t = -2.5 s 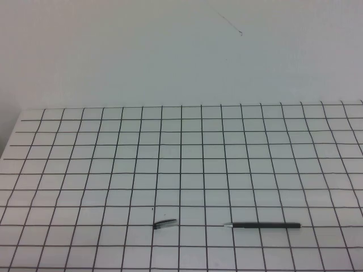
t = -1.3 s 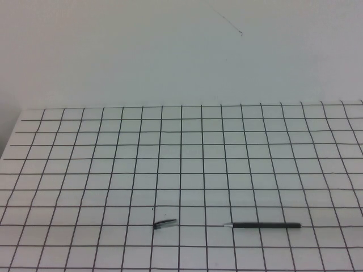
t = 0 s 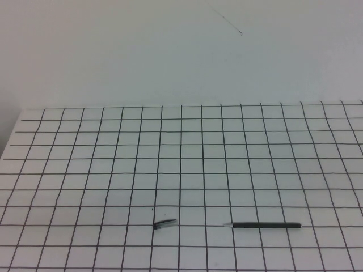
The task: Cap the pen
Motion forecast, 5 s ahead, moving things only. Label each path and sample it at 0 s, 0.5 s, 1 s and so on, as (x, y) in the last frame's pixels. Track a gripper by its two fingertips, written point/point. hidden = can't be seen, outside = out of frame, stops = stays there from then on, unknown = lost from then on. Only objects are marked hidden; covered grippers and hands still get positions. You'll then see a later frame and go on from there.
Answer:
black pen: (263, 226) (263, 226) (263, 226) (263, 226) (263, 226) (264, 224) (263, 192) (264, 166) (297, 136) (320, 117) (328, 115)
robot's left gripper: outside outside (26, 245)/(26, 245) (27, 246)/(27, 246) (27, 246)/(27, 246) (27, 245)/(27, 245) (31, 236)/(31, 236) (64, 177)/(72, 181) (113, 167)/(126, 179) (148, 206)/(154, 224) (163, 209)/(168, 225)
robot's right gripper: outside outside (309, 221)/(309, 220) (293, 220)/(292, 199) (291, 239)/(291, 219) (292, 234)/(292, 228) (291, 207)/(292, 204) (296, 184)/(298, 182) (353, 142)/(355, 139) (357, 141)/(360, 137) (362, 139)/outside

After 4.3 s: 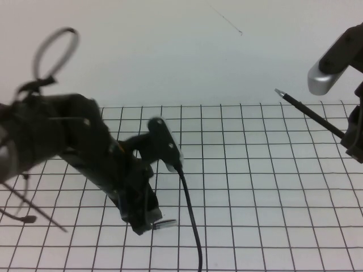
black pen: (316, 117) (324, 116) (333, 114) (330, 114) (323, 116) (318, 117) (309, 149) (298, 199) (279, 267) (262, 267) (247, 264)
clear pen cap with black clip: (165, 224) (165, 224) (165, 224) hidden hidden hidden hidden (167, 131) (161, 152) (185, 194) (184, 200)
robot's left gripper: (148, 195)/(155, 213) (152, 213)/(156, 229) (153, 215)/(157, 231) (167, 216)/(171, 232) (165, 224)/(170, 238) (171, 234)/(171, 235) (176, 180)/(178, 183) (167, 132)/(167, 133) (171, 155)/(171, 155) (184, 187)/(184, 187) (183, 196)/(183, 196)
robot's right gripper: (352, 142)/(354, 139) (359, 140)/(362, 137) outside outside (355, 141)/(357, 138) (353, 142)/(355, 139) (307, 149)/(310, 147) (327, 259)/(328, 256) outside outside outside

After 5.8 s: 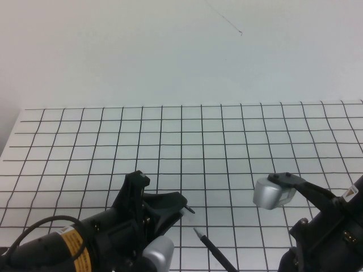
black pen: (223, 260) (223, 257) (222, 253) (220, 253) (216, 252) (213, 250) (215, 251) (219, 244) (225, 219) (231, 193) (241, 193)
clear pen cap with black clip: (182, 209) (182, 213) (183, 218) (183, 217) (182, 218) (182, 220) (187, 225) (194, 219) (203, 193) (212, 167) (232, 169)
robot's left gripper: (183, 203)/(183, 203) (183, 205)/(183, 206) (183, 212)/(183, 212) (183, 211)/(183, 211) (183, 212)/(183, 212) (183, 213)/(183, 213) (198, 233)/(198, 233) (199, 234)/(199, 234) (205, 213)/(200, 243) (189, 209)/(189, 211) (126, 153)/(126, 153)
robot's right gripper: outside outside outside outside outside outside outside outside (235, 258)/(237, 256) (251, 223)/(253, 222) (258, 215)/(261, 216)

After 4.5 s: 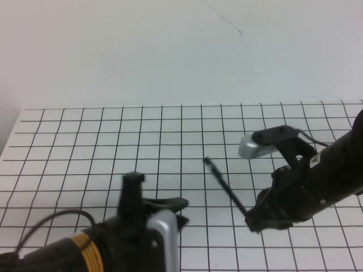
black pen: (231, 193) (241, 193) (250, 196) (251, 199) stops
clear pen cap with black clip: (212, 167) (232, 169) (246, 173) stops
robot's left gripper: (189, 209)/(189, 211) (126, 153)/(126, 153) (100, 147)/(100, 147) (98, 154)/(98, 154) (40, 148)/(40, 148) (29, 186)/(29, 186) (14, 195)/(14, 195) stops
robot's right gripper: (251, 223)/(253, 222) (258, 215)/(261, 216) (251, 219)/(256, 220) (253, 193)/(265, 193) (331, 124)/(332, 124) outside outside outside outside outside outside

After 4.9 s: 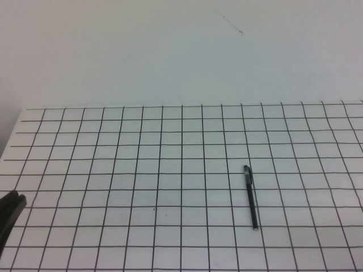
robot's left gripper: (14, 196)/(14, 196) (14, 195)/(14, 195) (14, 195)/(14, 195) (14, 196)/(14, 196) (14, 195)/(14, 195) outside outside outside outside outside outside

